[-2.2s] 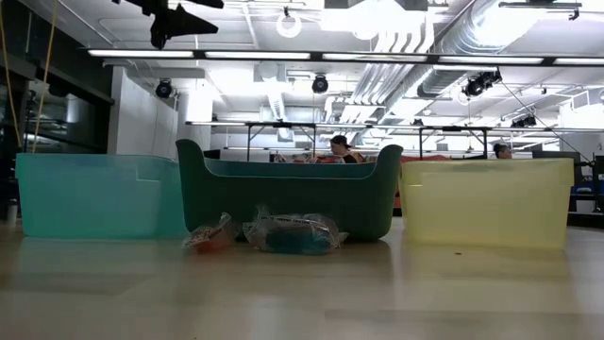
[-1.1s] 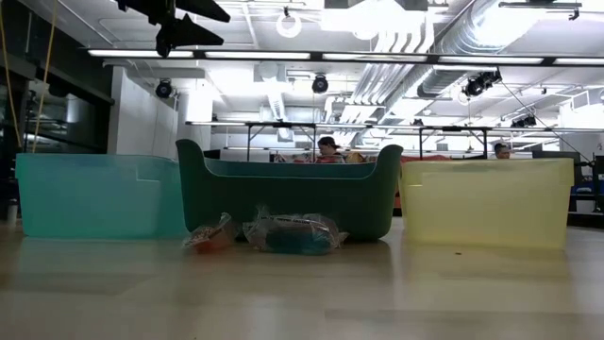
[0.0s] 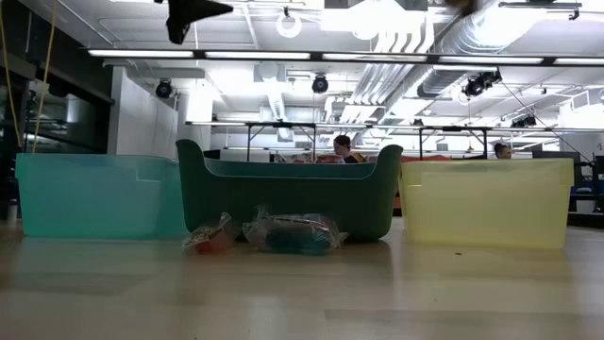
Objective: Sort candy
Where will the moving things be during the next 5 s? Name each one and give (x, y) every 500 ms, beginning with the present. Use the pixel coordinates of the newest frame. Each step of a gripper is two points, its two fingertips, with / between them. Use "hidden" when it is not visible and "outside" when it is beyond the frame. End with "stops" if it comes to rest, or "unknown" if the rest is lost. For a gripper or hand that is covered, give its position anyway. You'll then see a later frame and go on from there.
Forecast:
small red wrapped candy: (462, 3) (337, 2) (320, 69) hidden hidden hidden hidden hidden hidden hidden hidden
robot's left gripper: (233, 7)/outside outside outside outside outside outside outside outside outside outside outside
robot's right gripper: outside outside outside outside outside outside (330, 18)/(339, 41) (335, 28)/(343, 49) (335, 28)/(344, 50) (335, 28)/(344, 50) (339, 34)/(347, 55)

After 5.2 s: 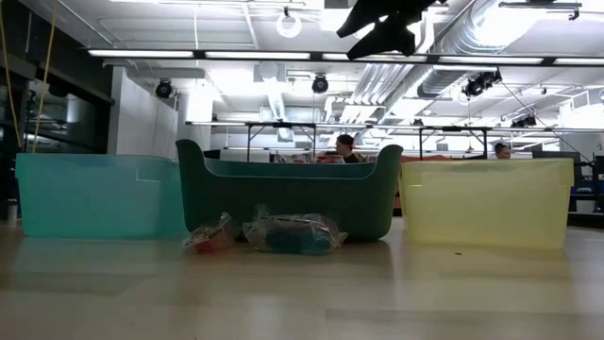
yellow printed candy packet: hidden hidden hidden (221, 16) (155, 52) (131, 133) (121, 225) stops
robot's left gripper: outside outside outside outside (157, 41)/(157, 41) (144, 75)/(140, 55) (194, 34)/(204, 21) (122, 161)/(134, 169) (87, 200)/(99, 211) (106, 204)/(107, 205) (187, 82)/(187, 82)
robot's right gripper: (340, 36)/(349, 56) (340, 36)/(349, 56) (339, 30)/(346, 53) outside outside outside outside outside/(327, 1) outside/(326, 4) outside/(327, 5) outside

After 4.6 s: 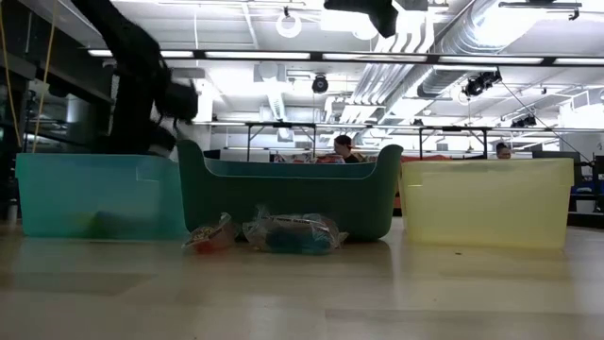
yellow candy packet: hidden (192, 65) (176, 24) (149, 87) (102, 204) (91, 213) stops
yellow candy packet: hidden hidden hidden hidden hidden hidden hidden hidden hidden (311, 35) (238, 47)
robot's left gripper: (121, 192)/(122, 192) (191, 54)/(191, 54) (146, 26)/(146, 26) (136, 30)/(134, 21) (165, 16)/outside (244, 10)/outside (245, 38)/(256, 21) (240, 41)/(250, 25) (220, 10)/outside (219, 13)/outside (240, 19)/outside
robot's right gripper: outside/(327, 5) outside outside outside outside (327, 14)/(340, 36) (396, 154)/(414, 157) (411, 209)/(429, 205) (414, 199)/(415, 199) (328, 51)/(328, 52) (239, 56)/(239, 57)

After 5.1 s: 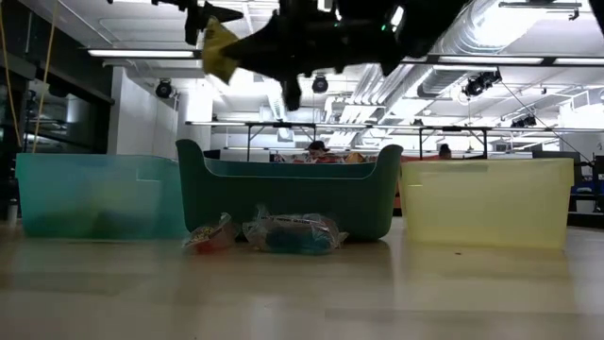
yellow candy packet: (220, 50) (186, 84) (138, 212) stops
robot's left gripper: (243, 15)/outside (247, 7)/outside (248, 4)/outside (249, 2)/outside outside outside outside (238, 5)/outside (239, 13)/outside stops
robot's right gripper: (223, 54)/(223, 55) (193, 52)/(197, 64) (182, 52)/(196, 79) (331, 76)/(335, 96) (382, 33)/(389, 61) (381, 30)/(388, 60) outside outside outside outside outside

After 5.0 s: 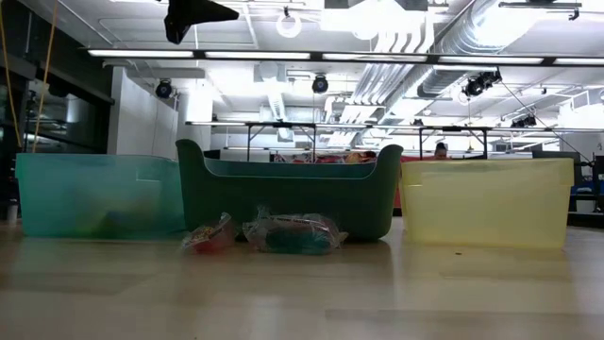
yellow and red candy packet: hidden hidden (595, 17) (273, 6) (164, 37) (138, 117) (116, 155) (93, 179) (77, 195) stops
robot's left gripper: (239, 14)/outside (237, 18)/outside (238, 23)/outside outside outside outside outside outside outside outside outside
robot's right gripper: outside outside outside outside (168, 33)/(168, 33) (135, 72)/(141, 85) (180, 67)/(186, 93) (343, 74)/(341, 96) outside outside/(354, 7) (411, 106)/(429, 105)

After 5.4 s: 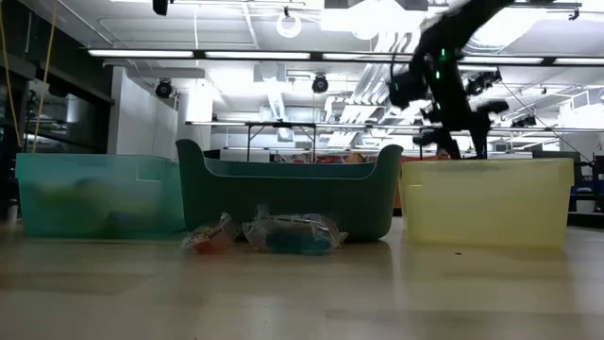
yellow and red candy packet: hidden hidden hidden hidden (339, 54) (274, 22) hidden hidden (111, 99) (106, 197) (106, 197)
robot's left gripper: outside outside (214, 7)/outside (212, 9)/outside (198, 4)/outside (201, 1)/outside (201, 3)/outside (201, 5)/outside stops
robot's right gripper: (462, 167)/(480, 159) (472, 200)/(489, 192) (481, 209)/(491, 204) (478, 188)/(478, 188) (391, 90)/(391, 90) outside outside outside (138, 48)/(142, 56) (149, 33)/(163, 63) (305, 68)/(304, 87)

